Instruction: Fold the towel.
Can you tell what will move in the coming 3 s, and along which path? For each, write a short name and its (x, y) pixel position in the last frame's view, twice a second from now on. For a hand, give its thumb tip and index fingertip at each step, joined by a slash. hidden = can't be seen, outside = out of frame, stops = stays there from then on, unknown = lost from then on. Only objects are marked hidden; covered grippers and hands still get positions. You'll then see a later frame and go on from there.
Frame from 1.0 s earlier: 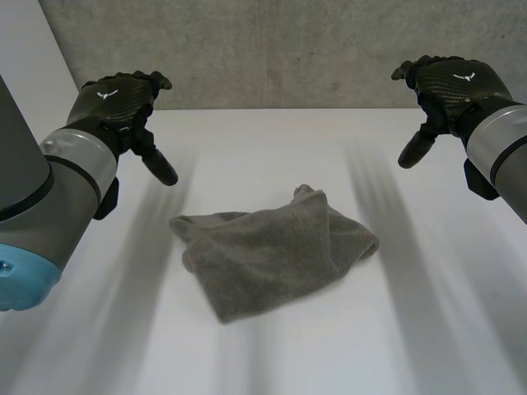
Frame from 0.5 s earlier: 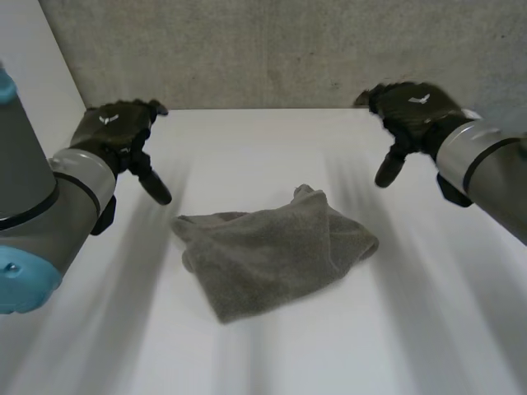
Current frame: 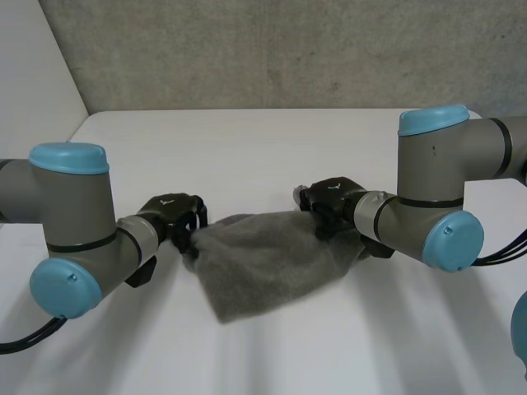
gray towel: (269, 252) (245, 62) (263, 204) (266, 243) (266, 245) (267, 245) (271, 247)
left robot hand: (195, 254)/(203, 228) (142, 16)/(158, 3) (173, 226)/(190, 198) (183, 256)/(213, 192) (177, 300)/(221, 249) (174, 298)/(203, 264) (177, 295)/(201, 270)
right robot hand: (319, 236)/(303, 208) (366, 19)/(351, 0) (342, 218)/(324, 197) (350, 242)/(298, 196) (324, 236)/(291, 215) (320, 231)/(306, 221) (356, 221)/(342, 208)

